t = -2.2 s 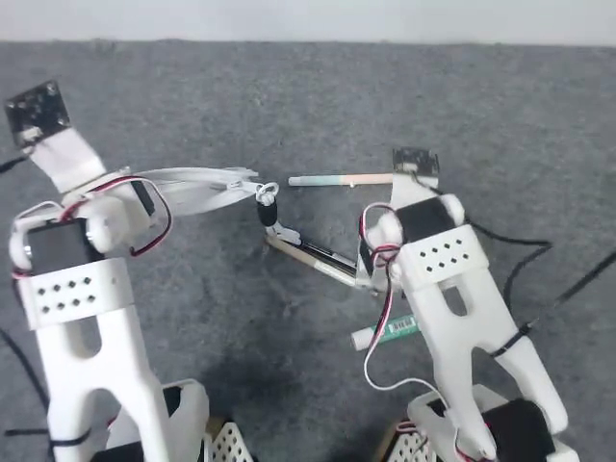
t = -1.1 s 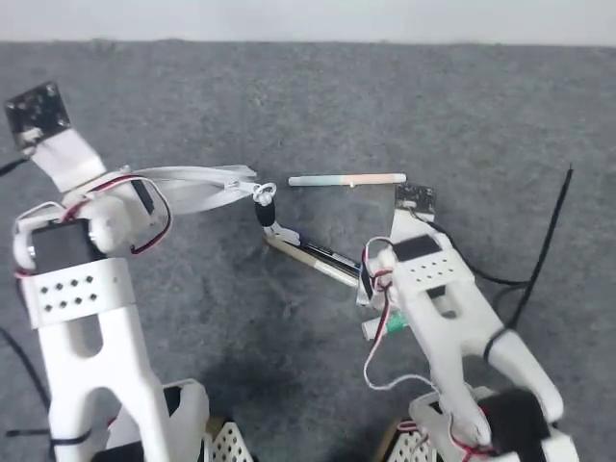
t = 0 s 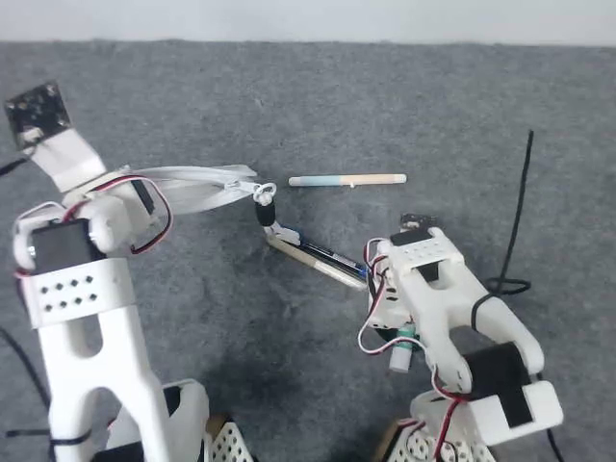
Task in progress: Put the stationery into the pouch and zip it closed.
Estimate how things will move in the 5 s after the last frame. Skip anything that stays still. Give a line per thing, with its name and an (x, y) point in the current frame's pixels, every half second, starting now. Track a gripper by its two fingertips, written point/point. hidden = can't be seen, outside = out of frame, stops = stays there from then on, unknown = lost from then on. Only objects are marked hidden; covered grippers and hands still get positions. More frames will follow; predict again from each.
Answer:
translucent white zip pouch: (189, 190) (189, 190) (189, 190) (190, 189) (199, 187) (201, 186) (202, 185) (197, 186) (188, 188) (179, 190) (171, 191)
green and white glue stick: (406, 338) (370, 287) (333, 235) (296, 187) (256, 149) (232, 153) (211, 168) (199, 178) (194, 185) (190, 191) (182, 193)
left gripper: (137, 200)/(134, 193) (137, 200)/(134, 193) (137, 200)/(134, 193) (138, 200)/(135, 192) (146, 197)/(143, 189) (148, 196)/(145, 189) (148, 196)/(145, 189) (143, 198)/(140, 190) (134, 200)/(132, 192) (126, 202)/(123, 194) (119, 203)/(115, 195)
right gripper: (394, 341)/(419, 329) (355, 295)/(382, 285) (316, 249)/(346, 240) (276, 204)/(309, 196) (230, 159)/(270, 154) (207, 158)/(244, 149) (190, 168)/(222, 153) (197, 177)/(228, 158) (220, 185)/(251, 164) (243, 193)/(274, 170) (274, 195)/(301, 167)

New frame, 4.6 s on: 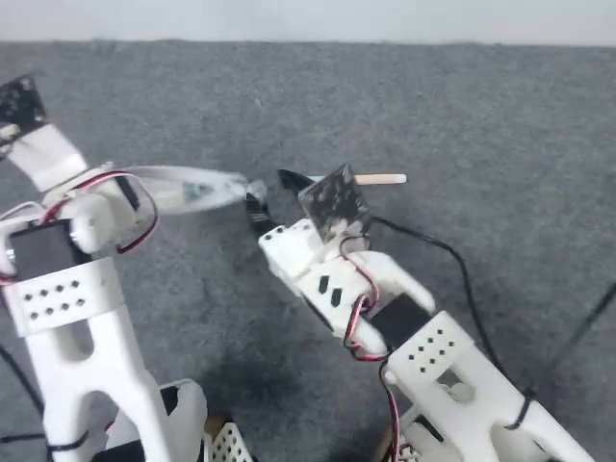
translucent white zip pouch: (177, 191) (169, 191) (162, 191) (154, 191) (154, 191) (154, 191) (154, 191) (154, 191) (154, 191) (154, 191) (164, 189)
green and white glue stick: (189, 193) (180, 193) (172, 193) (164, 193) (164, 193) (164, 193) (164, 193) (164, 193) (164, 193) (164, 193) (173, 192)
pastel blue and peach pen: (347, 180) (347, 180) (347, 180) (347, 180) (349, 191) (351, 201) hidden hidden (358, 231) (348, 228) (353, 225)
left gripper: (124, 202)/(121, 194) (117, 203)/(114, 196) (110, 205)/(107, 197) (103, 206)/(99, 198) (103, 206)/(99, 198) (103, 206)/(99, 198) (103, 206)/(99, 198) (103, 206)/(99, 198) (103, 206)/(99, 198) (103, 206)/(99, 198) (112, 203)/(108, 196)
right gripper: (247, 194)/(279, 171) (281, 195)/(307, 167) (315, 195)/(335, 162) (348, 195)/(363, 157) (349, 202)/(359, 175) (350, 208)/(355, 193) (340, 212)/(346, 197) (329, 217)/(337, 202) (324, 221)/(333, 208) (324, 208)/(336, 198) (329, 195)/(343, 187)

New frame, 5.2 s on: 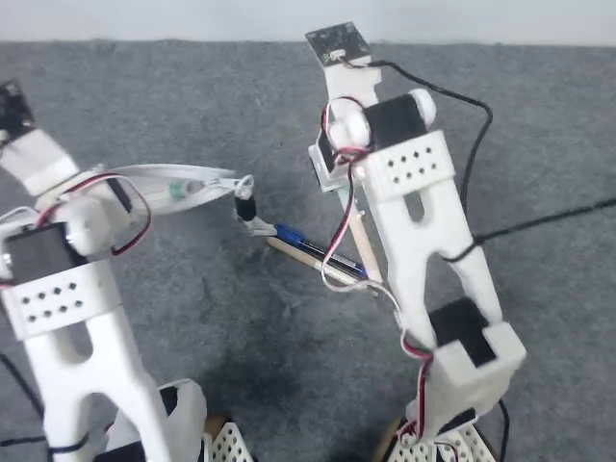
translucent white zip pouch: (168, 189) (199, 187) (200, 189) (200, 190) (201, 190) (201, 191) (202, 192) (199, 194) (195, 196) (169, 193) (147, 193)
green and white glue stick: (177, 192) (208, 188) (209, 189) (209, 190) (208, 190) (207, 191) (206, 193) (203, 196) (201, 199) (173, 196) (150, 196)
pastel blue and peach pen: (357, 224) (350, 231) (306, 213) (245, 197) (227, 180) (223, 188) (218, 196) (208, 197) (198, 197) (170, 193) (148, 194)
left gripper: (116, 202)/(113, 194) (146, 196)/(143, 189) (147, 198)/(144, 191) (147, 199)/(144, 192) (147, 199)/(144, 192) (147, 199)/(144, 192) (147, 199)/(144, 192) (144, 200)/(141, 192) (141, 201)/(138, 193) (118, 204)/(115, 197) (97, 208)/(94, 200)
right gripper: (332, 191)/(346, 183) (325, 196)/(341, 189) (280, 198)/(300, 189) (222, 183)/(244, 173) (210, 167)/(233, 157) (209, 181)/(232, 170) (208, 194)/(231, 183) (202, 215)/(227, 193) (197, 236)/(223, 203) (228, 245)/(254, 213) (257, 262)/(282, 230)

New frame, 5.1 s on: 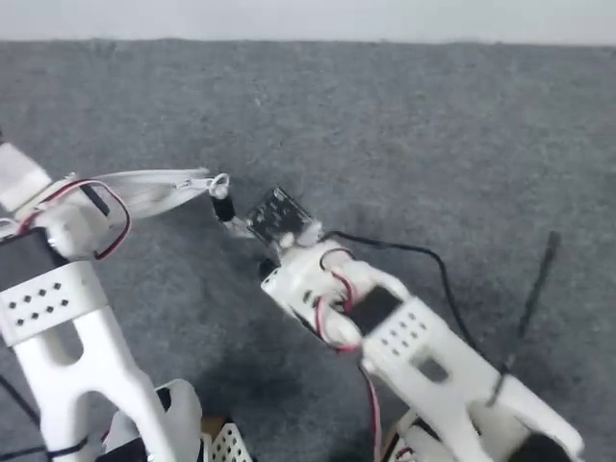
translucent white zip pouch: (143, 193) (140, 191) (140, 191) (140, 191) (140, 191) (161, 188) (189, 185) (213, 187) stops
green and white glue stick: (146, 196) (142, 194) (142, 194) (142, 194) (142, 194) (163, 190) (188, 186) (211, 186) stops
pastel blue and peach pen: (144, 194) (141, 193) (141, 193) (141, 193) (141, 193) (162, 187) (186, 182) (207, 182) stops
blue and black marker: hidden (325, 254) (328, 255) (334, 254) (333, 250) (335, 245) (339, 234) (337, 214) (328, 199) (291, 190) (271, 167)
left gripper: (94, 209)/(90, 201) (91, 207)/(88, 199) (91, 207)/(88, 199) (91, 207)/(88, 199) (91, 207)/(88, 199) (111, 202)/(107, 195) (137, 197)/(134, 189) (159, 195)/(157, 188) stops
right gripper: (262, 267)/(286, 234) (288, 264)/(311, 235) (294, 250)/(314, 229) (301, 239)/(312, 225) (304, 230)/(315, 219) (306, 219)/(319, 209) (311, 202)/(325, 194) (315, 178)/(332, 173) (318, 157)/(340, 156) (286, 158)/(311, 154) (274, 147)/(309, 142)

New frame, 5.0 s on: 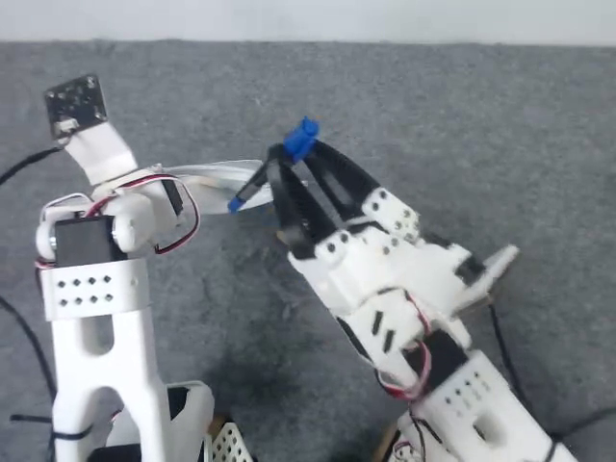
translucent white zip pouch: (218, 188) (218, 188) (218, 188) (214, 188) (191, 193) (160, 193) (148, 193) stops
blue and black marker: (271, 167) (237, 165) (209, 197) (205, 191) (186, 200) (156, 199) (144, 198) stops
left gripper: (164, 195)/(162, 188) (164, 195)/(162, 188) (162, 196)/(160, 189) (158, 197)/(156, 190) (138, 201)/(135, 193) (109, 206)/(105, 198) (97, 208)/(93, 200) stops
right gripper: (274, 147)/(309, 142) (236, 142)/(261, 138) (197, 192)/(215, 173) (206, 206)/(237, 171) (233, 240)/(263, 207) (267, 273)/(294, 240) (287, 277)/(310, 247) (296, 264)/(312, 242) (299, 259)/(309, 247) (299, 258)/(309, 247) (299, 246)/(309, 236)

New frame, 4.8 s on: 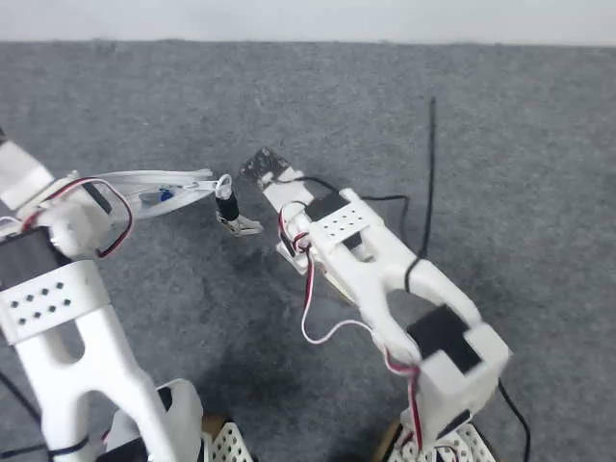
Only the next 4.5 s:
translucent white zip pouch: (148, 193) (151, 193) (180, 193) (210, 192) (221, 192) (220, 192) (220, 192) (219, 195) (207, 196) (182, 194)
blue and black marker: (144, 198) (147, 198) (177, 198) (206, 197) (217, 198) (217, 198) (217, 198) (216, 203) (205, 200) (181, 197)
beige pen: (328, 274) (329, 254) (323, 235) (316, 216) (300, 202) (276, 191) (252, 180) (228, 195) (208, 199) (183, 195)
left gripper: (97, 208)/(93, 200) (100, 207)/(96, 199) (128, 201)/(125, 193) (156, 195)/(154, 187) (167, 193)/(166, 185) (167, 194)/(166, 186) (167, 194)/(166, 186) (165, 196)/(163, 188) (151, 198)/(148, 190) (127, 200)/(123, 192)
right gripper: (299, 256)/(309, 245) (299, 232)/(310, 221) (305, 214)/(321, 205) (310, 197)/(332, 189) (298, 184)/(322, 177) (274, 174)/(298, 168) (251, 165)/(275, 160) (220, 189)/(242, 176) (225, 214)/(249, 188) (239, 222)/(267, 195)

